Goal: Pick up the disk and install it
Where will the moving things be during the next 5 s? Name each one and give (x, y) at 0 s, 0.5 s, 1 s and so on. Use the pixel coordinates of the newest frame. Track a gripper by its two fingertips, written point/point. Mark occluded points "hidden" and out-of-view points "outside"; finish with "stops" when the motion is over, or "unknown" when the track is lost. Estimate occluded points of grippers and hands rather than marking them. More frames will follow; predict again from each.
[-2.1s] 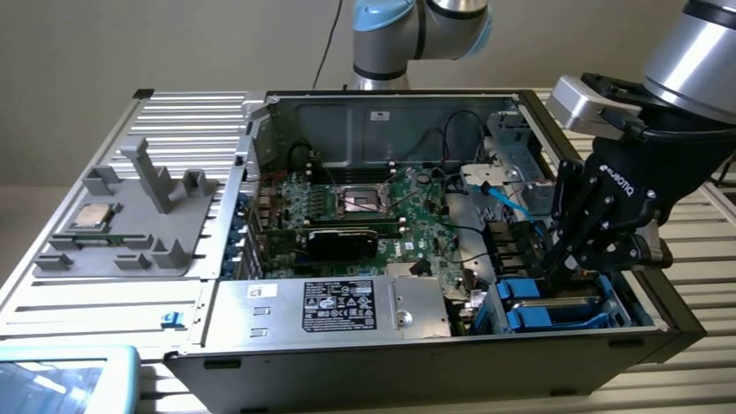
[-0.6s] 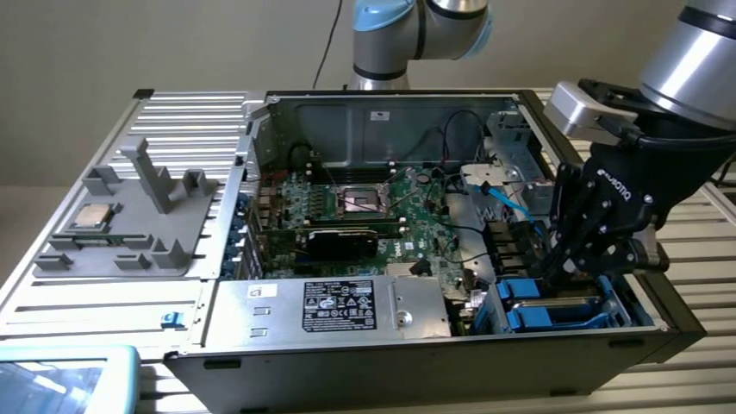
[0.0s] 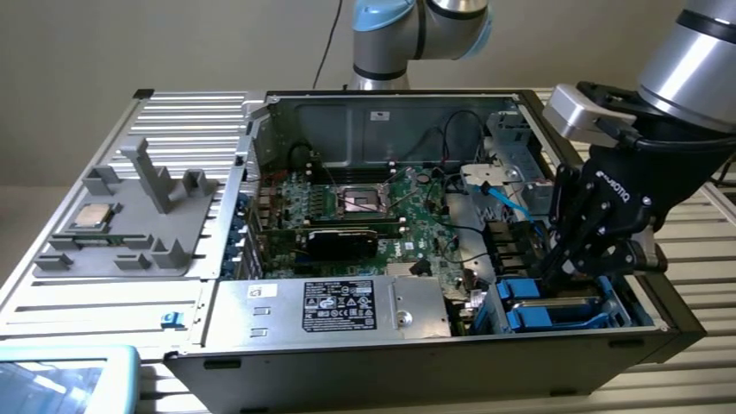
gripper: (553, 273)/(555, 277) (552, 274)/(555, 278) (552, 274)/(554, 279) (552, 275)/(554, 279) (551, 269)/(557, 281) (559, 259)/(565, 270) (569, 250)/(576, 261) (576, 245)/(584, 256) stops

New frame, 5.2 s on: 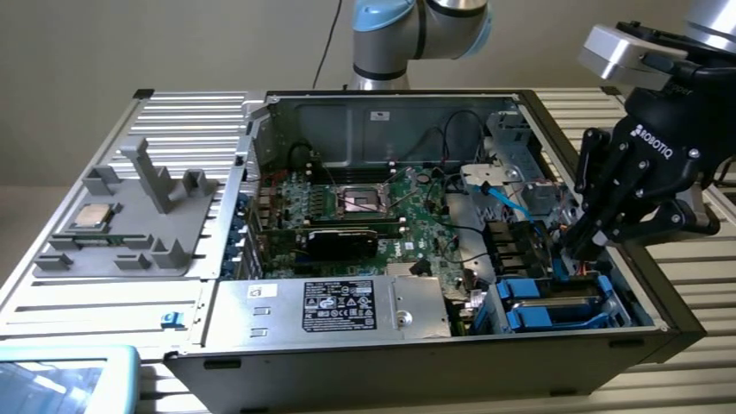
gripper: (577, 245)/(584, 255) (583, 249)/(583, 250) (584, 249)/(585, 250) (585, 248)/(586, 249) (584, 246)/(584, 246) (582, 242)/(582, 243) (580, 239)/(580, 240) (578, 236)/(579, 236) (577, 233)/(577, 234) stops

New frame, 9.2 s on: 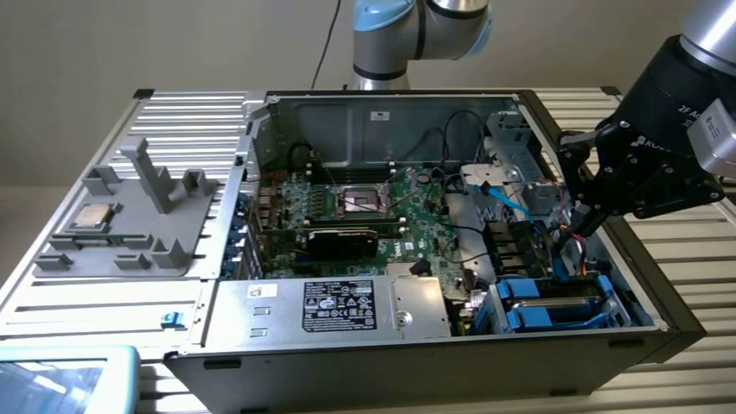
gripper: (581, 225)/(582, 225) (581, 225)/(582, 225) (580, 225)/(581, 225) (577, 224)/(578, 224) (578, 228)/(579, 228) (580, 234)/(581, 234) (579, 239)/(580, 239) (564, 244)/(565, 244) stops

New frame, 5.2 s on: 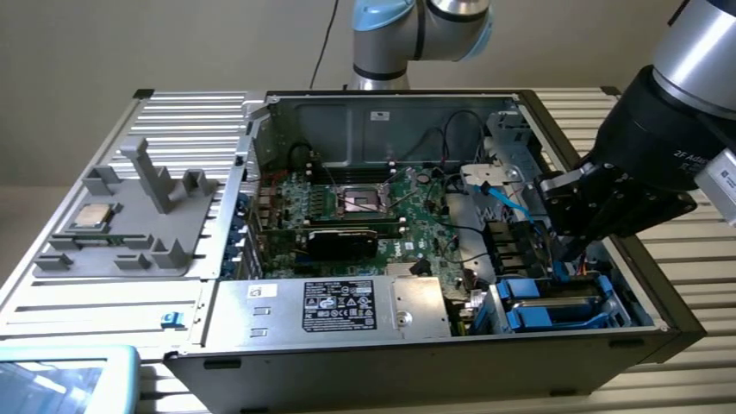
gripper: (563, 250)/(564, 250) (564, 255)/(564, 255) (567, 259)/(567, 259) (564, 263)/(565, 263) (563, 268)/(564, 268) (562, 271)/(563, 271) (561, 273)/(562, 273) (568, 265)/(568, 265) (581, 263)/(582, 263) (582, 265)/(582, 265) (579, 269)/(580, 269)

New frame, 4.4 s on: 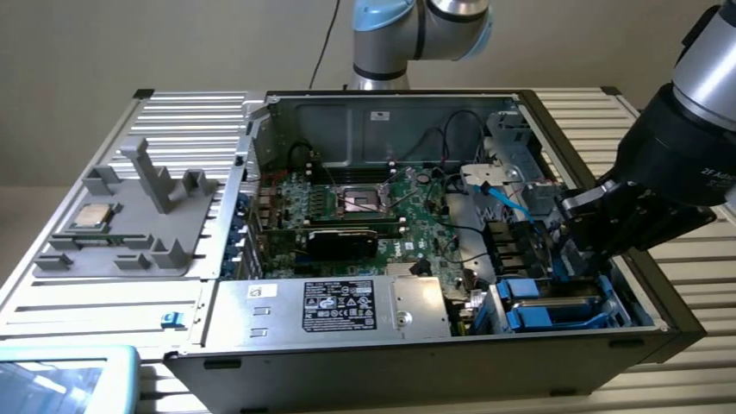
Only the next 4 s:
gripper: (582, 264)/(583, 264) (579, 268)/(580, 268) (578, 270)/(579, 270) (577, 271)/(578, 271) (581, 265)/(582, 265) (590, 252)/(591, 252) (594, 239)/(594, 239) (589, 229)/(590, 229) (583, 220)/(583, 220)

